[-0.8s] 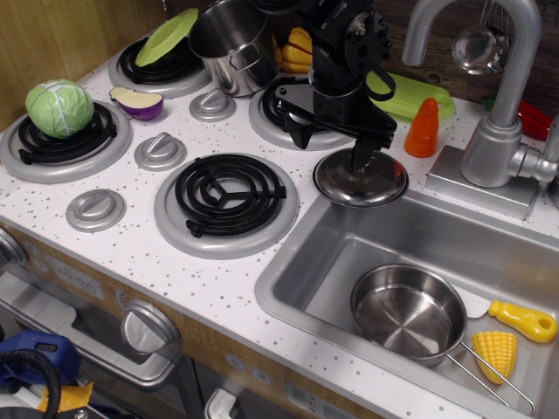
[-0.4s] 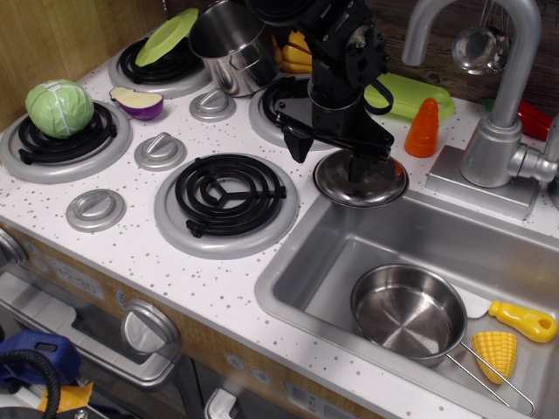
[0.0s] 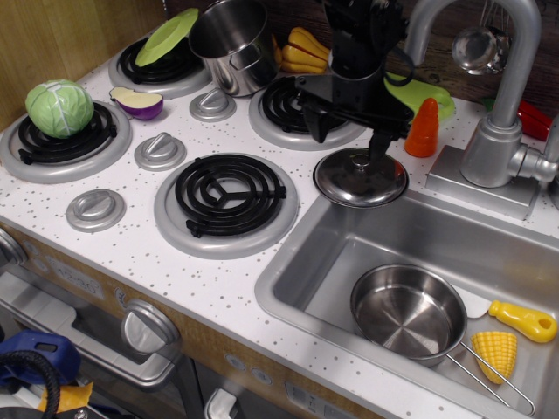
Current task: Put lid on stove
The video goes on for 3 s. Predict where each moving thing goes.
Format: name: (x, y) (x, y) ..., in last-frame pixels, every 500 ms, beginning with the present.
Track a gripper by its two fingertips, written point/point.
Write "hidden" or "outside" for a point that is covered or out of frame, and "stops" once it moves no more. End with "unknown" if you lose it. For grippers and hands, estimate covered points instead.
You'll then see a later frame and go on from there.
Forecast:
round steel lid: (361, 177) (361, 177) (361, 177) (357, 176) (353, 171) (309, 168) (245, 167)
black robot gripper: (320, 142)/(375, 160) (330, 149)/(382, 166) (335, 158)/(384, 172) (345, 160)/(371, 166) (346, 155)/(366, 159) (303, 150)/(323, 154) (238, 149)/(259, 155)

